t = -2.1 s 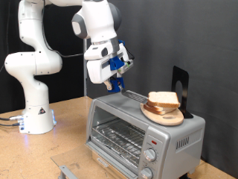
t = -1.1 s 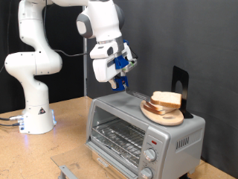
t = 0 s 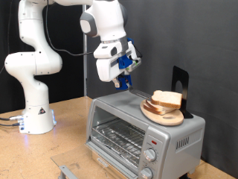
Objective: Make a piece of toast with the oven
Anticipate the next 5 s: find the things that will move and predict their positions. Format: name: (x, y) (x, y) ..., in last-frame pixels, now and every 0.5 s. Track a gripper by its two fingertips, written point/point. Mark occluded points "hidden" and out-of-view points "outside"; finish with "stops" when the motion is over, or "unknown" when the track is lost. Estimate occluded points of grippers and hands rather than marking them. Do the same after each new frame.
slice of white bread: (167, 99) (167, 99) (167, 100) (167, 100) (167, 100) (167, 100) (169, 100) (166, 97) (159, 93) (150, 88) (132, 85)
metal spatula with blue grip block: (130, 86) (133, 87) (137, 89) (140, 89) (142, 89) (144, 90) (148, 90) (146, 89) (139, 86) (128, 83) (109, 81)
gripper: (119, 86)/(126, 80) (122, 87)/(129, 82) (126, 89)/(133, 84) (129, 90)/(136, 84) (132, 89)/(138, 84) (134, 90)/(140, 85) (139, 92)/(146, 86) (137, 92)/(143, 86) (129, 88)/(135, 82) (123, 86)/(127, 80) (100, 85)/(103, 78)

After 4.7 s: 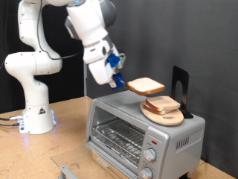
slice of white bread: (145, 86) (123, 84) (111, 83) (103, 86) (96, 106) (89, 128) (86, 138) (99, 136) (110, 133) (116, 131) (121, 129)
metal spatula with blue grip block: (123, 82) (100, 80) (87, 80) (79, 83) (72, 102) (65, 123) (62, 132) (75, 129) (87, 127) (92, 124) (98, 122)
gripper: (115, 85)/(117, 79) (91, 84)/(94, 77) (75, 83)/(79, 76) (72, 84)/(76, 77) (62, 104)/(67, 97) (56, 125)/(61, 118) (53, 134)/(57, 127) (67, 132)/(70, 124) (79, 129)/(81, 121) (86, 127)/(88, 120) (93, 123)/(94, 116)

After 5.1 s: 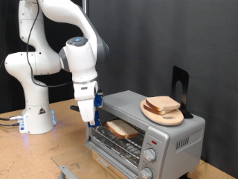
slice of white bread: (122, 129) (120, 132) (123, 131) (126, 130) (126, 132) stops
metal spatula with blue grip block: (99, 122) (94, 124) (93, 122) (96, 120) (92, 122) (78, 123) (75, 118) (79, 108) (85, 96) (91, 84) (108, 81)
gripper: (93, 123)/(94, 116) (87, 125)/(89, 118) (84, 124)/(85, 117) (89, 121)/(91, 114) (85, 123)/(87, 116) (72, 125)/(74, 118) (68, 122)/(70, 115) (62, 109)/(65, 100) (63, 94)/(65, 86) (83, 90)/(84, 81) (106, 84)/(106, 77)

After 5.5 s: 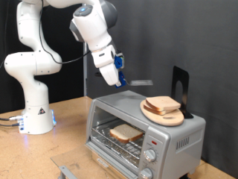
metal spatula with blue grip block: (125, 79) (127, 89) (127, 94) stops
gripper: (119, 84)/(118, 77) (121, 93)/(121, 86) (123, 98)/(123, 89) (124, 98)/(123, 87) (125, 98)/(124, 88) (121, 86)/(120, 75) (116, 79)/(114, 66) (102, 74)/(100, 57) (94, 76)/(101, 56) (74, 85)/(85, 65) (71, 85)/(80, 63)

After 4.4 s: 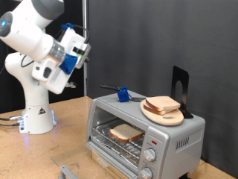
glass oven door with gray handle: (90, 170) (90, 170) (90, 170) (90, 170) (90, 170) (90, 170) (90, 170) (90, 170) (90, 170) (91, 164) (94, 154)
gripper: (77, 84)/(87, 63) (73, 84)/(83, 62) (55, 102)/(67, 79) (39, 118)/(53, 95) (34, 122)/(49, 100) (29, 143)/(44, 121) (35, 161)/(50, 139) (45, 169)/(58, 148) (57, 166)/(69, 146) (65, 156)/(75, 136) (68, 137)/(76, 116)

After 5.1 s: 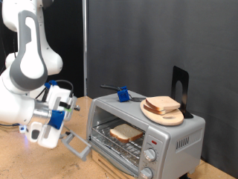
glass oven door with gray handle: (95, 151) (104, 141) (113, 136) stops
gripper: (70, 134)/(78, 112) (83, 115)/(88, 93) (93, 102)/(99, 81) (80, 103)/(89, 82) (73, 103)/(81, 82) (77, 113)/(84, 90) (81, 118)/(88, 95) (100, 128)/(106, 105) (114, 143)/(121, 119) (116, 148)/(123, 123) (119, 154)/(127, 130)

